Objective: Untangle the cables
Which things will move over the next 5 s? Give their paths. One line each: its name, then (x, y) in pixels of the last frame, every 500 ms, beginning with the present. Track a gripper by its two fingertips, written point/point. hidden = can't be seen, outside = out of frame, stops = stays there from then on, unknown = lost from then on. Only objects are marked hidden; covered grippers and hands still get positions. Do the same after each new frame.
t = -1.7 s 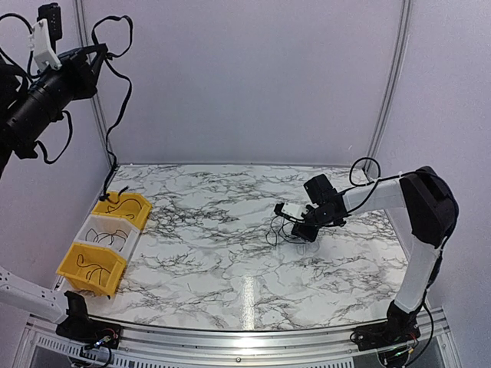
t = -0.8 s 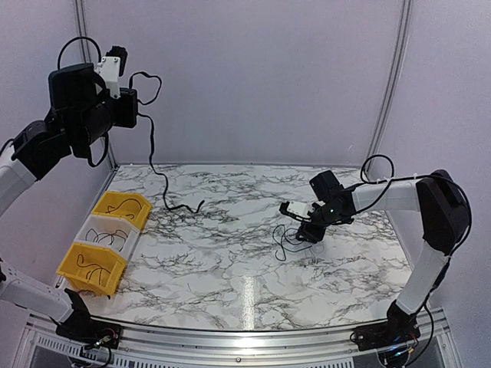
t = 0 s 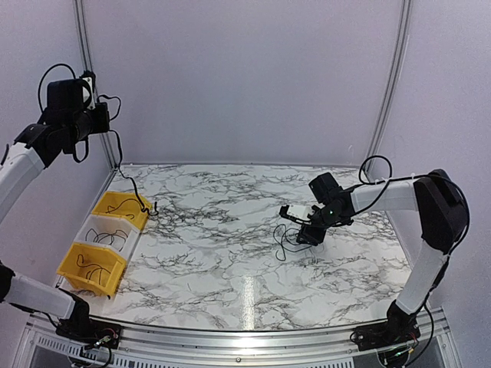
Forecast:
thick flat black cable: (123, 157) (100, 153) (106, 173) (118, 197) (119, 208) (116, 207) (116, 207) (116, 206) hidden hidden hidden
long thin black cable: (288, 241) (288, 241) (291, 241) (293, 241) (292, 242) (291, 243) (292, 243) (292, 242) (292, 242) (289, 237) (278, 220)
thin white cable: (308, 248) (308, 248) (308, 248) (308, 248) (308, 248) (308, 248) (308, 248) (308, 248) (308, 248) (307, 248) (298, 246)
robot's left gripper: (101, 113)/(101, 113) (80, 102)/(80, 102) (94, 144)/(94, 144) (103, 178)/(103, 178) (111, 196)/(111, 196) (101, 195)/(112, 194) (130, 168)/(140, 167) (181, 194)/(190, 197) (181, 200)/(190, 203) (173, 190)/(185, 193) (199, 188)/(211, 193)
robot's right gripper: (298, 241)/(303, 228) (298, 242)/(303, 229) (299, 243)/(304, 230) (298, 246)/(303, 233) (294, 246)/(298, 233) (292, 247)/(296, 233) (305, 224)/(310, 209) (305, 224)/(310, 214) (287, 233)/(290, 223) (277, 230)/(277, 230) (271, 195)/(271, 195)

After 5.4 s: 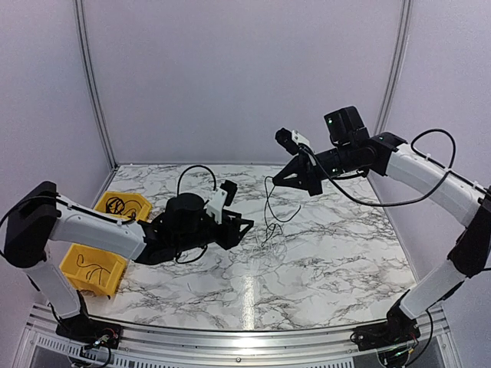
long thin black cable: (275, 213) (276, 212) (298, 177) (316, 140) (330, 132) (342, 141) (318, 184) (322, 165) (316, 158) (318, 149) (358, 115)
thin white cable: (271, 248) (272, 249) (275, 247) (279, 246) (282, 247) (281, 246) (281, 245) (281, 245) (281, 248) stops
robot's left gripper: (241, 217)/(253, 224) (262, 227)/(278, 235) (284, 215)/(284, 215) (279, 238)/(281, 239) (273, 244)/(276, 245) (255, 246)/(263, 249) (263, 246)/(278, 252) (292, 255)/(305, 260) (295, 250)/(307, 252) (297, 245)/(298, 245) (294, 249)/(294, 249)
robot's right gripper: (274, 182)/(274, 182) (274, 186)/(274, 186) (293, 143)/(293, 143) (340, 64)/(340, 64) (351, 48)/(351, 48) (359, 45)/(359, 45) (321, 133)/(321, 133) (327, 111)/(327, 111) (321, 103)/(321, 103) (323, 92)/(323, 92) (365, 19)/(365, 19)

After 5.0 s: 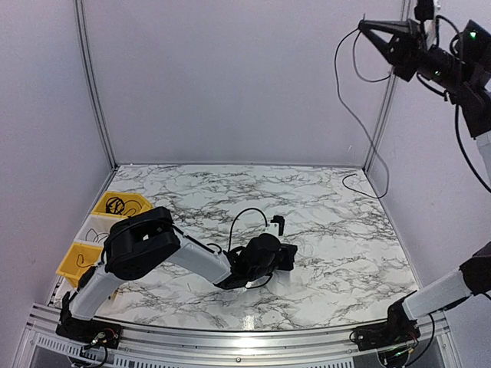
long thin black cable: (359, 113) (337, 146) (312, 184) (305, 195) (303, 198) (251, 177) (176, 173) (136, 183) (126, 192) (121, 199) (120, 202)
robot's left gripper: (294, 249)/(294, 249) (282, 251)/(293, 256) (256, 241)/(271, 251) (284, 207)/(298, 214) (289, 206)/(289, 206) (248, 157)/(248, 157) (158, 160)/(158, 160) (116, 166)/(116, 166) (101, 179)/(101, 179) (95, 192)/(95, 192) (95, 197)/(95, 197)
robot's right gripper: (359, 25)/(359, 25) (331, 93)/(331, 93) (311, 151)/(311, 151) (307, 155)/(307, 155) (310, 156)/(310, 156) (312, 211)/(314, 194) (312, 212)/(315, 195) (311, 215)/(315, 198) (311, 216)/(315, 199) (311, 219)/(314, 202) (311, 220)/(314, 204)

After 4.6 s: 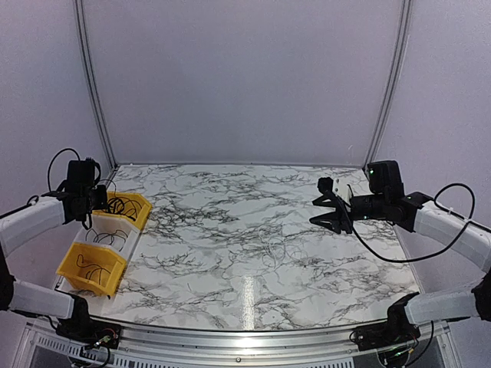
robot's left gripper: (94, 195)/(94, 195) (100, 201)/(100, 201) (112, 206)/(112, 206) (97, 194)/(107, 193) (97, 197)/(108, 196) (97, 193)/(99, 193) (93, 194)/(99, 192) (95, 192)/(106, 187) (106, 196)/(106, 196) (115, 205)/(115, 205) (95, 192)/(106, 188)
robot's right gripper: (311, 220)/(314, 203) (311, 221)/(314, 204) (310, 223)/(313, 206) (310, 224)/(313, 207) (309, 225)/(312, 208) (309, 227)/(311, 210) (309, 227)/(311, 210) (308, 229)/(310, 213) (308, 230)/(310, 213) (308, 230)/(310, 214) (306, 234)/(308, 218)

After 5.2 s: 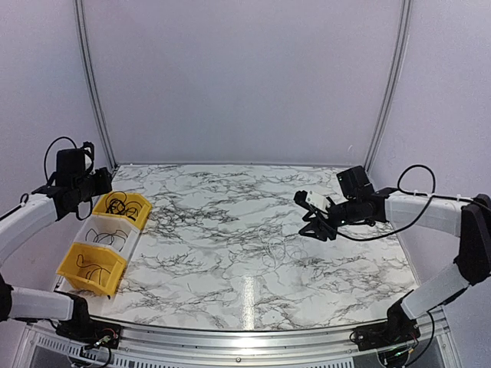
thin white cable: (281, 251) (281, 251) (279, 248) (270, 222) (269, 230) (254, 220) (208, 197) (175, 199) (141, 202) (120, 210) (118, 227)
robot's left gripper: (99, 180)/(111, 177) (134, 183)/(146, 185) (138, 184)/(149, 186) (196, 200)/(210, 210) (248, 205)/(262, 213) (256, 204)/(256, 204) (179, 165)/(179, 165) (107, 184)/(107, 184) (95, 192)/(96, 192) (112, 187)/(112, 187) (121, 215)/(135, 213)
robot's right gripper: (300, 233)/(304, 220) (278, 223)/(286, 216) (279, 226)/(279, 225) (276, 194)/(276, 194) (274, 212)/(274, 211) (280, 226)/(279, 216) (294, 239)/(296, 227) (293, 239)/(295, 227) (292, 242)/(294, 230) (291, 247)/(293, 234) (290, 250)/(292, 238)

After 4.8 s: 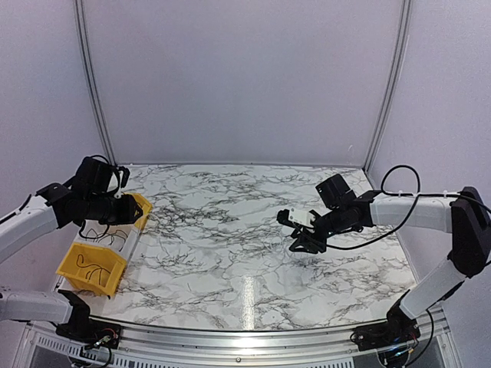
thin white cable: (123, 224) (112, 231) (110, 233) stops
short thin black cable: (106, 237) (106, 237) (106, 237) (106, 237) (102, 230) (90, 220) (97, 226) (104, 232) (106, 235) stops
robot's left gripper: (133, 213)/(141, 212) (110, 225)/(124, 220) (114, 230)/(124, 225) (119, 227)/(119, 227) (91, 192)/(91, 192) (60, 152)/(60, 152) (92, 195)/(92, 195) (102, 201)/(102, 201) (109, 231)/(112, 229) (100, 231)/(110, 224) (96, 271)/(106, 268)
robot's right gripper: (290, 249)/(292, 237) (290, 253)/(291, 240) (289, 254)/(291, 241) (290, 256)/(291, 244) (290, 257)/(291, 245) (289, 259)/(290, 247) (289, 260)/(291, 247) (290, 261)/(291, 248) (291, 264)/(292, 251) stops

